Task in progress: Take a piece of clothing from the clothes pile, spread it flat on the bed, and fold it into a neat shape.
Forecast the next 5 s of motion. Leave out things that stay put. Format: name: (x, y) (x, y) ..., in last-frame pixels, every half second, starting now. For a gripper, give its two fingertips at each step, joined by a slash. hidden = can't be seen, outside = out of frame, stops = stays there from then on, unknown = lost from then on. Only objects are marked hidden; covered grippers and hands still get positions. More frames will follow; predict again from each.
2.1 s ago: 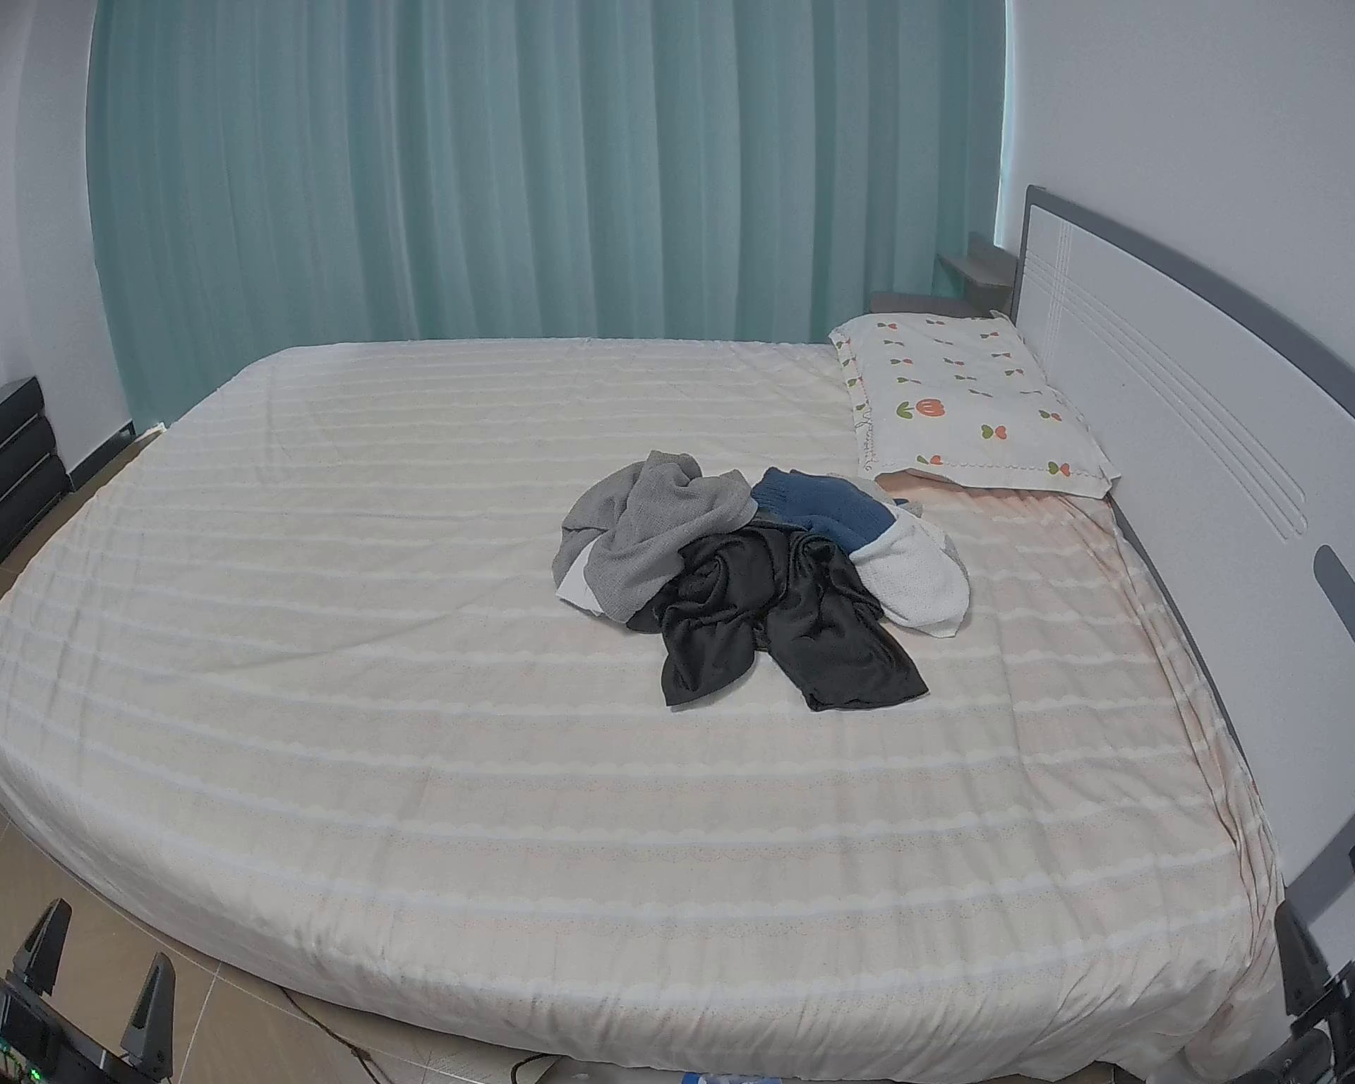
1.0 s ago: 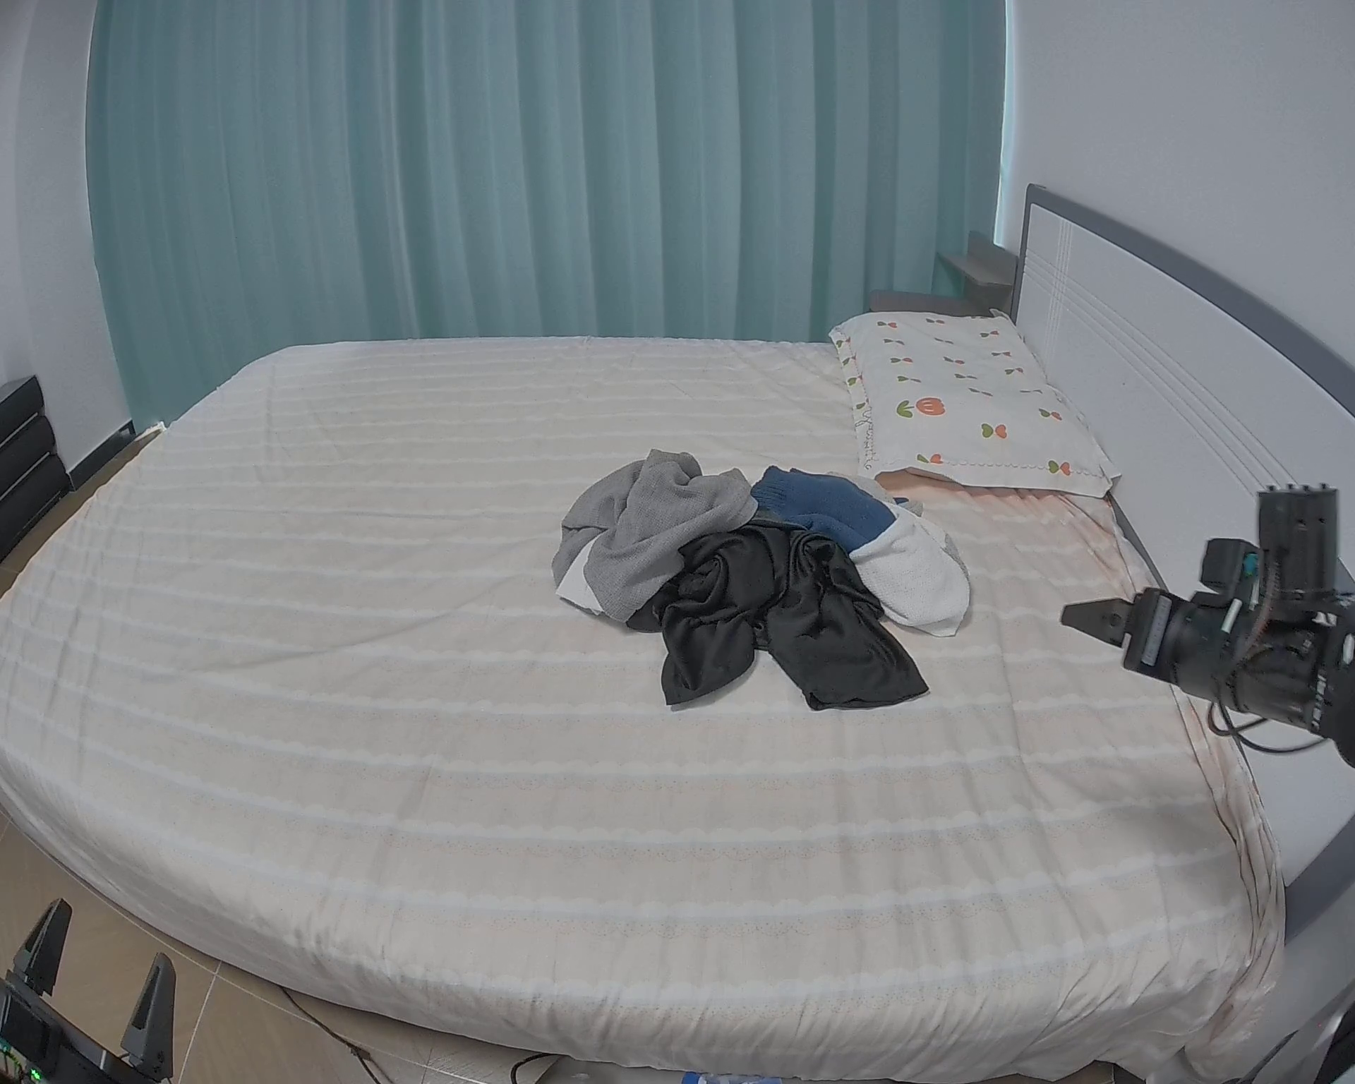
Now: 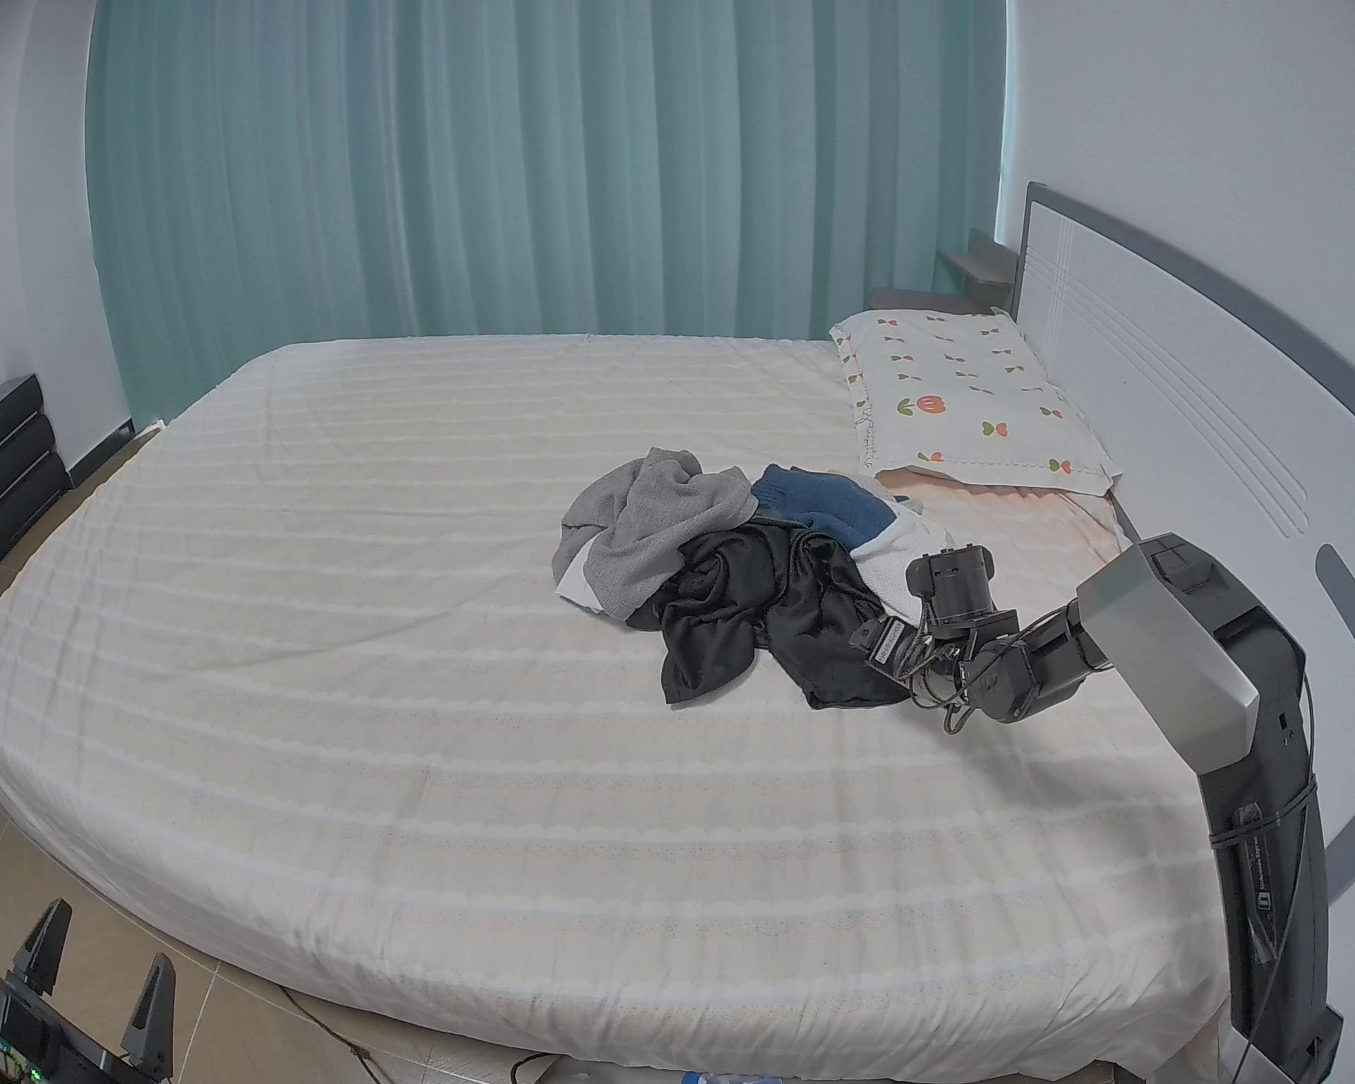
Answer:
black T-shirt: (783, 614) (783, 614) (779, 614) (779, 618) (792, 646) (828, 665) (838, 675) (848, 677) (861, 678) (885, 678) (899, 671)
robot's left gripper: (69, 905)/(165, 958) (69, 905)/(165, 958) (69, 905)/(165, 958) (69, 905)/(165, 958) (69, 905)/(166, 958) (27, 852)/(117, 917) (119, 722)/(217, 795) (409, 730)/(531, 781) (597, 736)/(714, 762) (643, 742)/(753, 760) (647, 759)/(755, 771)
robot's right gripper: (861, 632)/(931, 674) (853, 634)/(921, 675) (877, 664)/(880, 666) (891, 688)/(894, 691) (951, 745)/(955, 748) (1031, 728)/(1034, 731) (1060, 651)/(1062, 655) (1053, 610)/(1055, 614) (1034, 578)/(1035, 583) (1081, 524)/(1081, 529) (1075, 475)/(1074, 481)

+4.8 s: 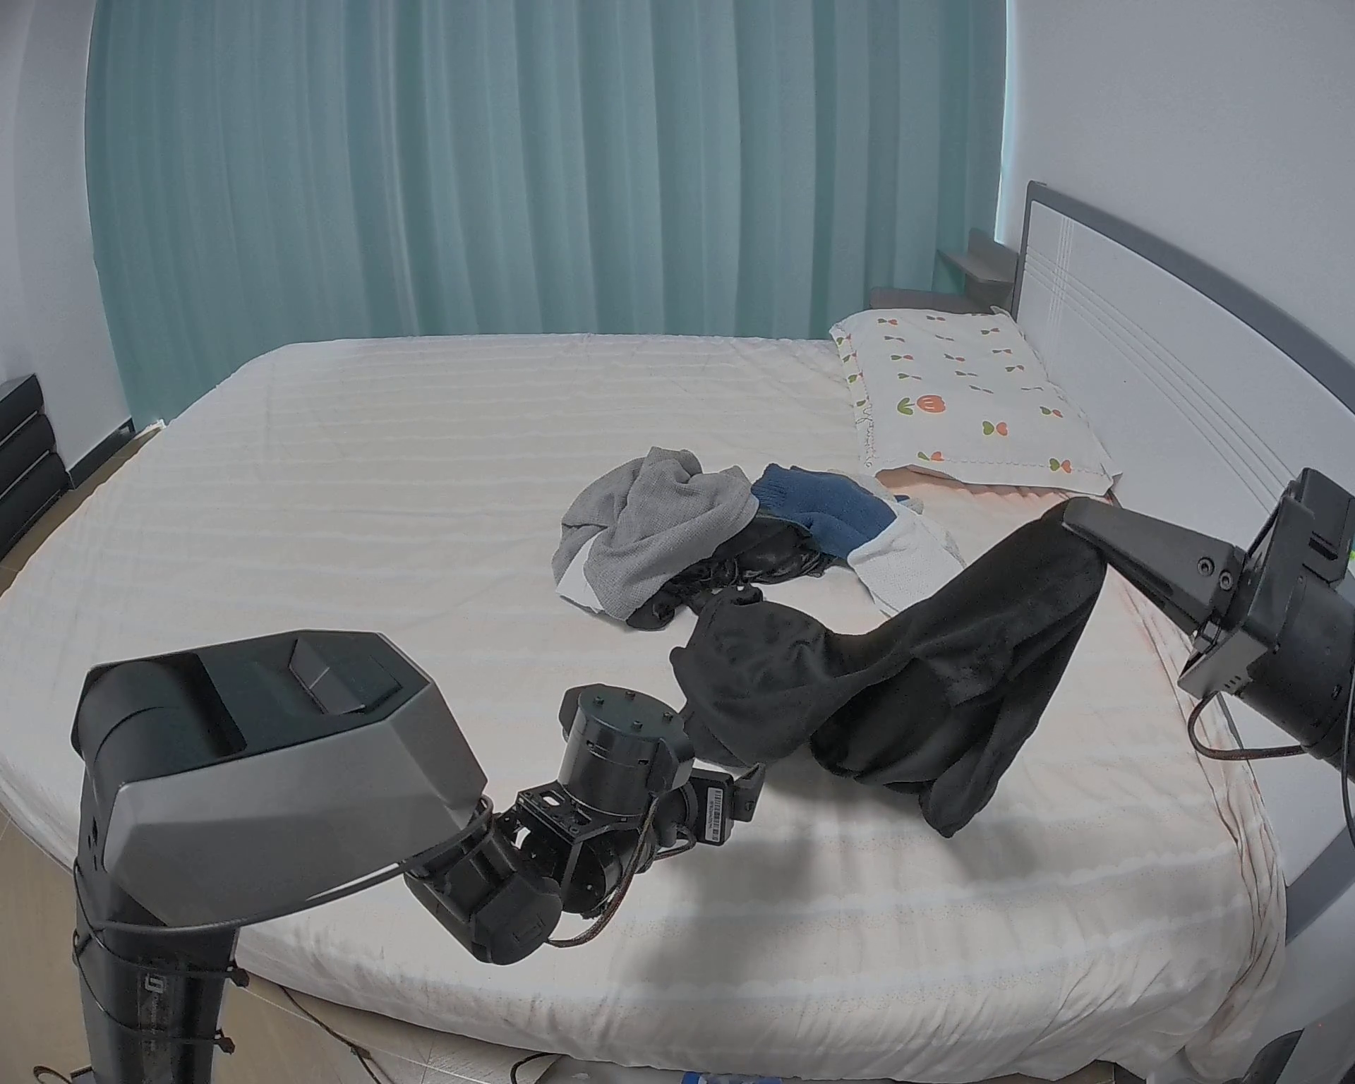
black T-shirt: (904, 675) (892, 663) (884, 649) (888, 650) (885, 694) (850, 709) (799, 703) (762, 746) (760, 743) (780, 744) (801, 745)
robot's left gripper: (644, 754)/(753, 770) (649, 766)/(757, 770) (661, 777)/(767, 780) (640, 772)/(737, 767) (654, 762)/(660, 761) (614, 647)/(622, 644) (502, 631)/(508, 625) (510, 715)/(515, 709) (511, 731)/(516, 725) (495, 725)/(500, 719) (480, 708)/(484, 701)
robot's right gripper: (1086, 485)/(1085, 490) (1034, 463)/(1033, 469) (1007, 360)/(1006, 369) (1036, 329)/(1035, 338) (1039, 421)/(1039, 427) (971, 418)/(973, 423) (968, 417)/(971, 422) (990, 549)/(993, 553) (983, 584)/(986, 588) (992, 582)/(995, 586) (1002, 563)/(1005, 568)

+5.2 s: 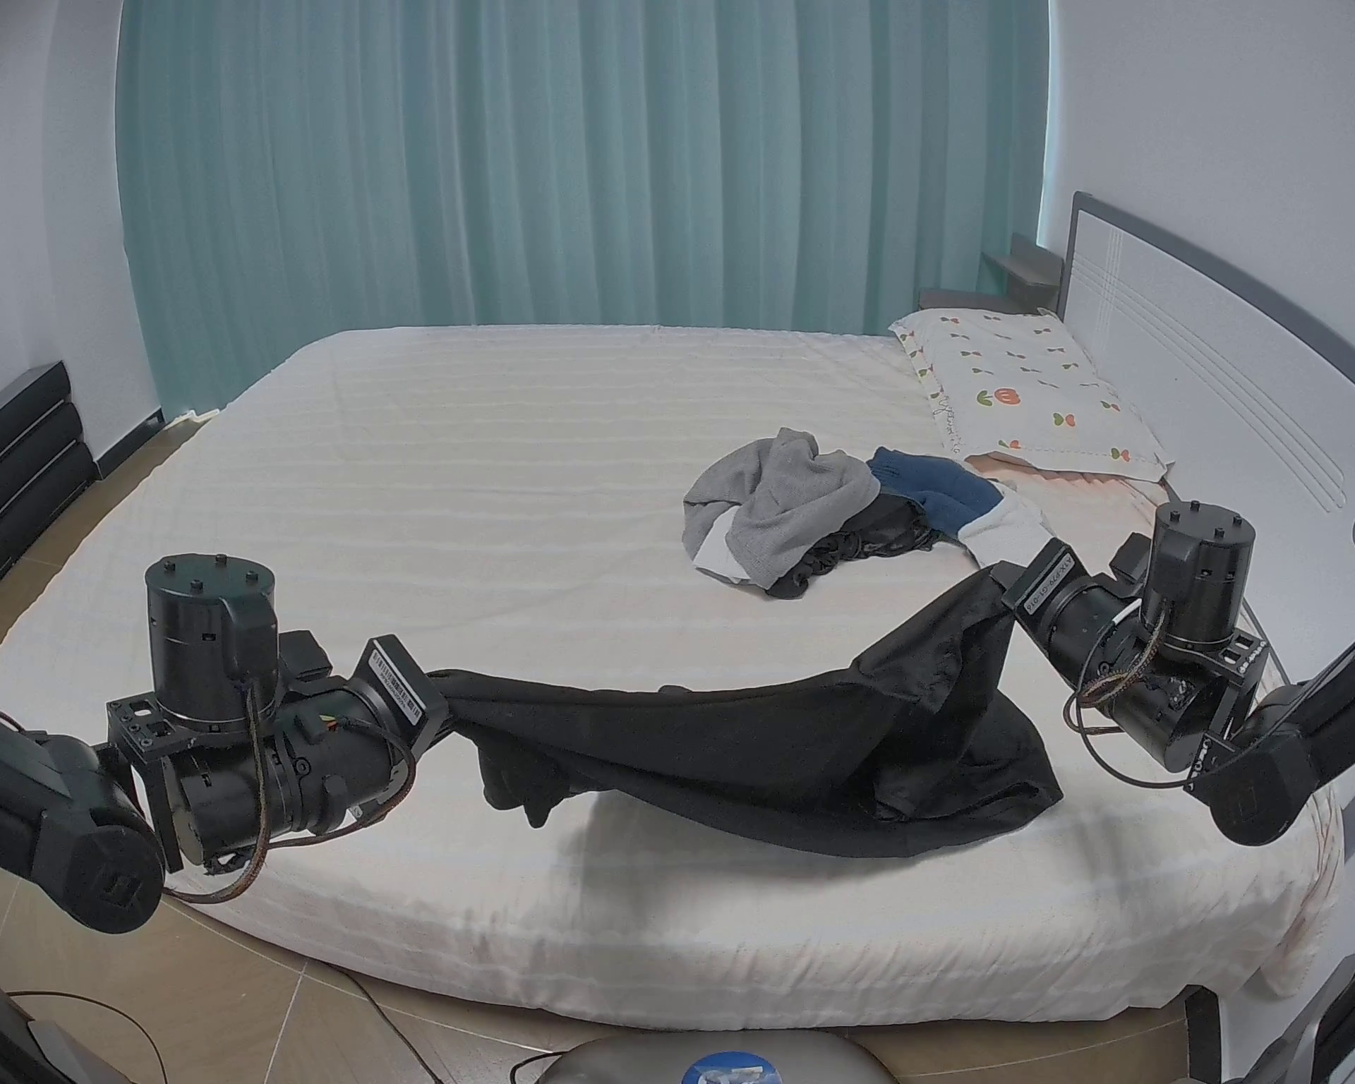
black T-shirt: (809, 745) (807, 735) (802, 730) (800, 734) (798, 737) (805, 720) (783, 586) (820, 557) (812, 632) (790, 727) (769, 821)
robot's left gripper: (477, 705)/(481, 698) (464, 692)/(468, 685) (454, 683)/(459, 676) (451, 679)/(455, 672) (456, 682)/(460, 675) (443, 700)/(448, 693) (360, 535)/(365, 526) (408, 478)/(414, 468) (502, 512)/(508, 504) (550, 596)/(555, 590) (543, 693)/(595, 626)
robot's right gripper: (1005, 557)/(1009, 562) (1012, 521)/(1015, 526) (1010, 518)/(1013, 523) (1008, 515)/(1011, 519) (1007, 512)/(1010, 516) (1103, 491)/(1105, 496) (1294, 212)/(1295, 219) (1236, 124)/(1239, 131) (1083, 192)/(1086, 198) (986, 359)/(989, 363) (913, 501)/(974, 553)

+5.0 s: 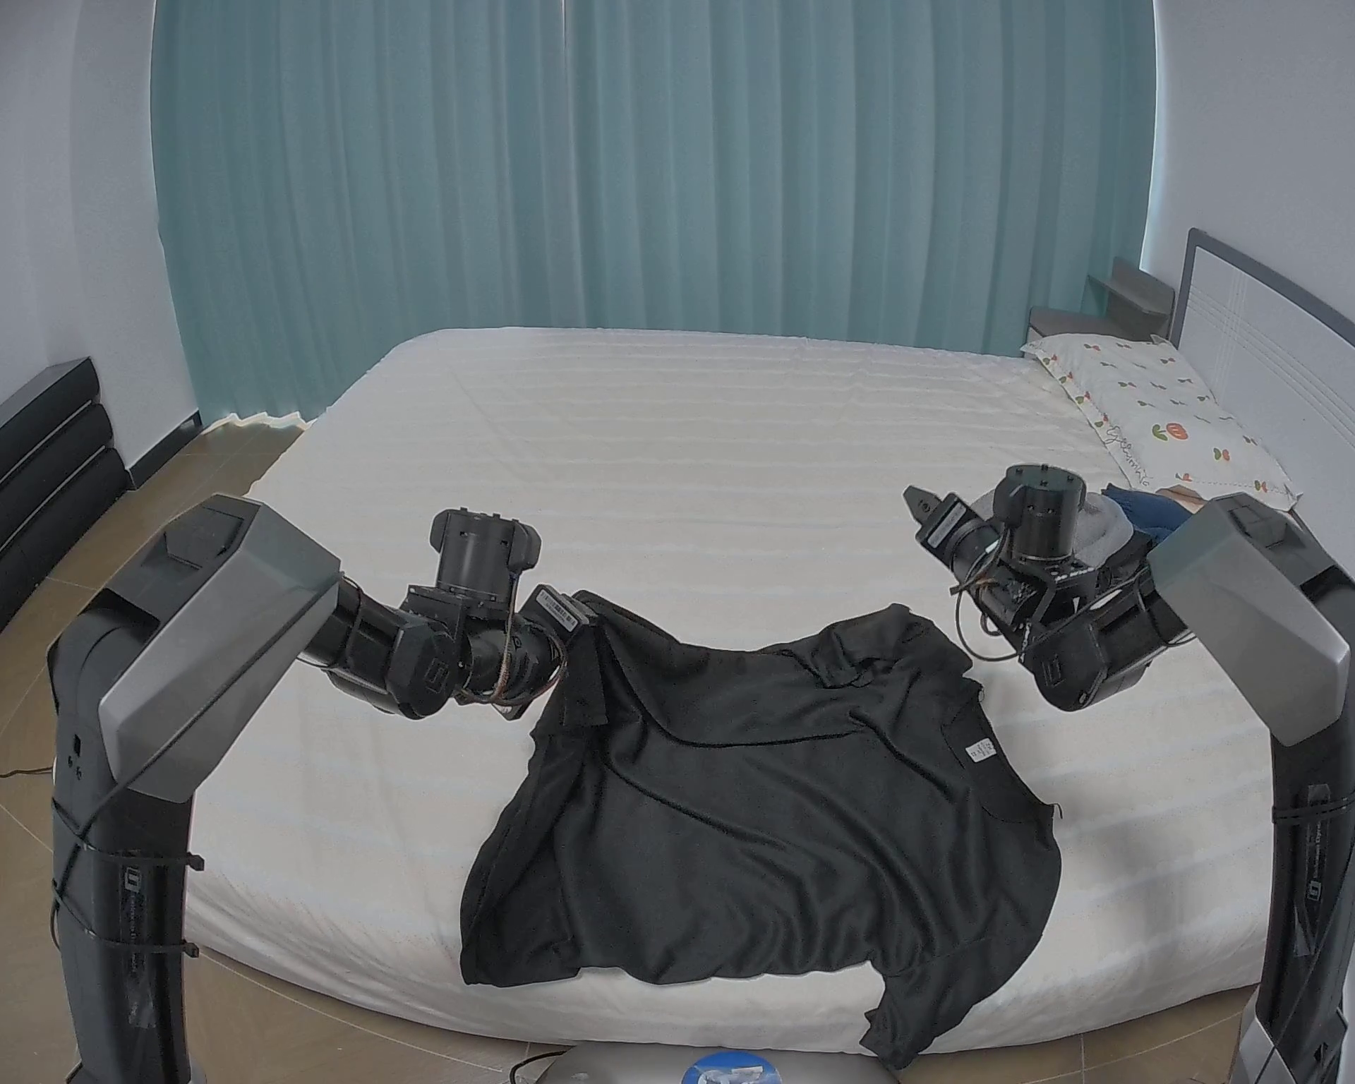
robot's left gripper: (543, 693)/(595, 626) (501, 717)/(557, 645) (494, 610)/(541, 535) (514, 720)/(570, 653) (549, 688)/(557, 679) (510, 590)/(512, 586) (523, 713)/(582, 650) (555, 687)/(561, 682) (494, 575)/(497, 571) (464, 660)/(519, 605) (455, 732)/(516, 672)
robot's right gripper: (913, 501)/(974, 553) (949, 575)/(1005, 630) (974, 583)/(1015, 655) (975, 614)/(1016, 685) (974, 619)/(1015, 689) (976, 618)/(1016, 689) (974, 626)/(1014, 696) (971, 627)/(1012, 697) (972, 625)/(1012, 694) (983, 646)/(1025, 708) (965, 647)/(1010, 703)

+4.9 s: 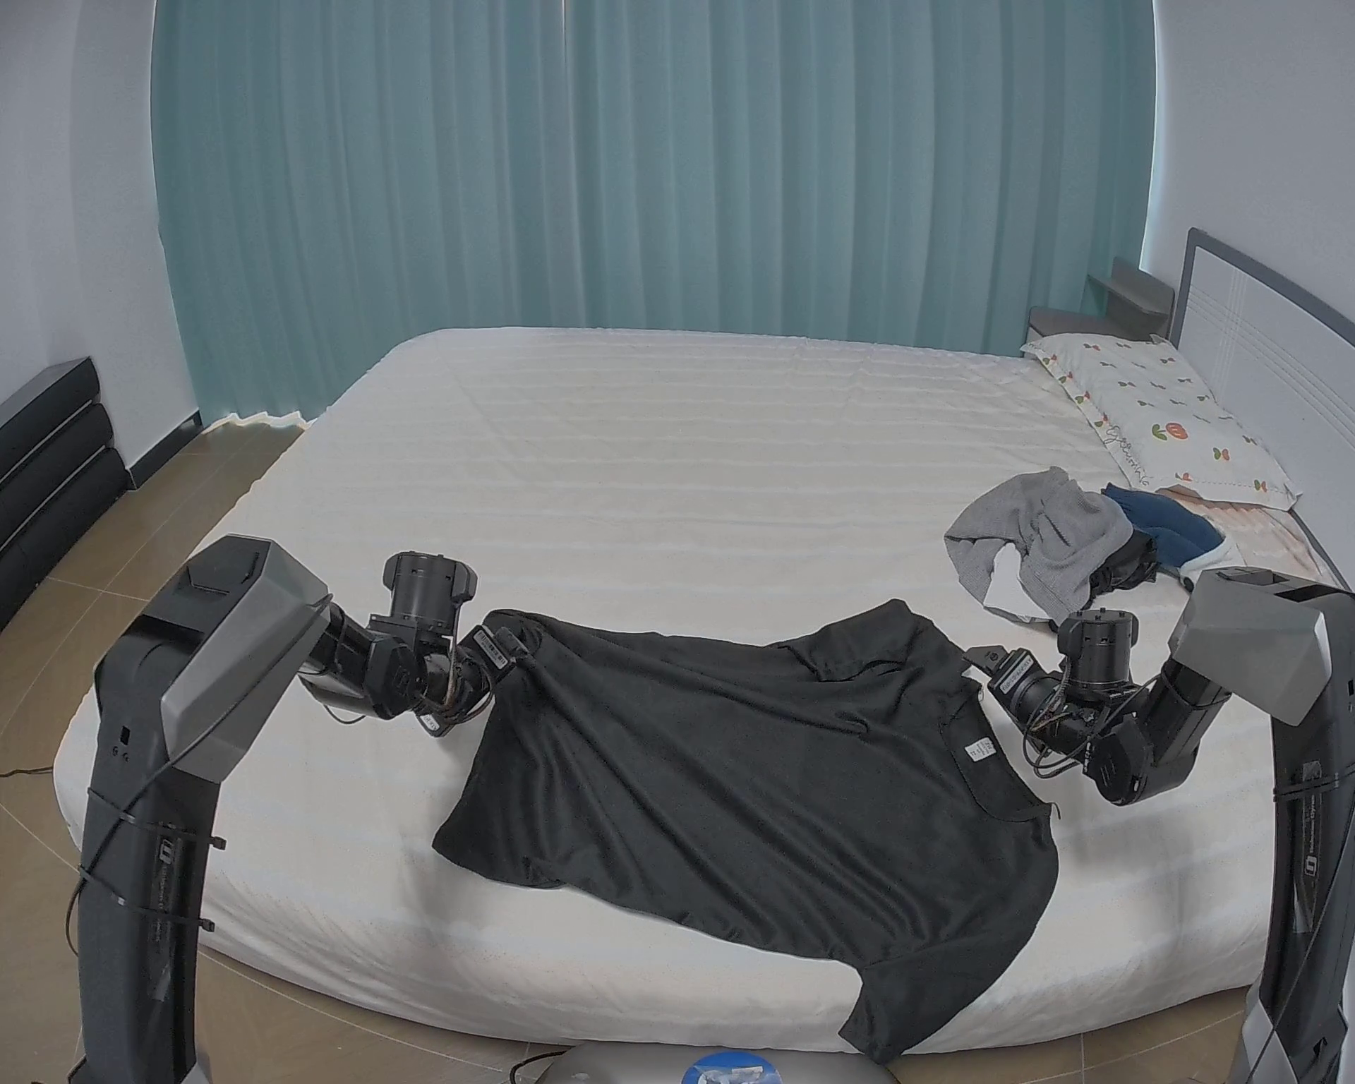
black T-shirt: (769, 796) (766, 795) (762, 792) (760, 787) (759, 782) (758, 771) (756, 750) (753, 737) (747, 739) (735, 741) (728, 733)
robot's left gripper: (460, 719)/(520, 660) (426, 805)/(487, 737) (435, 846)/(496, 777) (442, 866)/(507, 801) (440, 861)/(505, 797) (439, 867)/(505, 804) (454, 819)/(519, 756) (452, 815)/(499, 774) (437, 831)/(440, 828) (399, 827)/(403, 824) (368, 790)/(371, 786)
robot's right gripper: (970, 647)/(1015, 705) (959, 654)/(976, 672) (980, 591)/(982, 594) (966, 597)/(1009, 642) (1008, 641)/(1056, 695) (1024, 719)/(1070, 777) (1009, 745)/(1053, 807) (999, 762)/(1047, 820) (980, 777)/(1031, 827) (988, 756)/(1005, 773) (984, 705)/(989, 709)

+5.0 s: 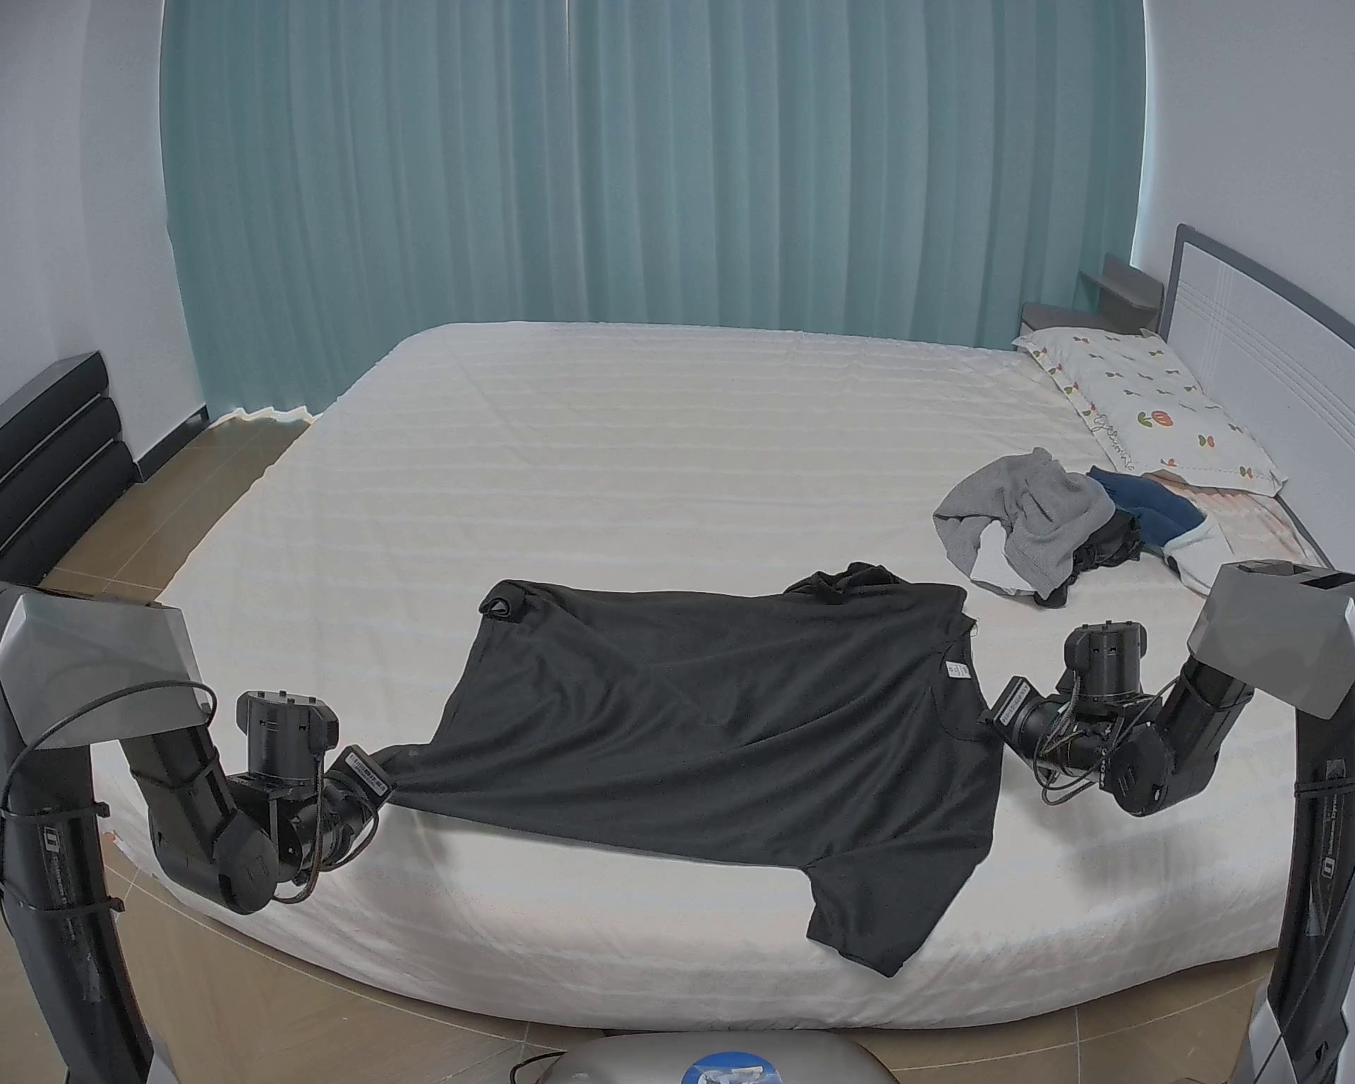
black T-shirt: (728, 733) (726, 733) (716, 722) (712, 722) (709, 722) (707, 722) (719, 727) (737, 750) (740, 766) (739, 773) (739, 781)
robot's left gripper: (368, 790)/(371, 786) (367, 796)/(370, 792) (364, 766)/(367, 762) (357, 773)/(360, 769) (361, 784)/(363, 780) (364, 790)/(367, 786) (378, 804)/(381, 800) (414, 885)/(418, 883) (416, 918)/(421, 916) (376, 915)/(457, 882) (363, 842)/(432, 787)
robot's right gripper: (984, 705)/(989, 709) (956, 729)/(1011, 769) (964, 709)/(967, 711) (926, 680)/(944, 693) (926, 716)/(983, 756) (887, 781)/(947, 809) (972, 812)/(975, 813) (1051, 857)/(1054, 857) (1067, 883)/(1070, 883) (1030, 848)/(1094, 866) (1001, 715)/(1047, 777)

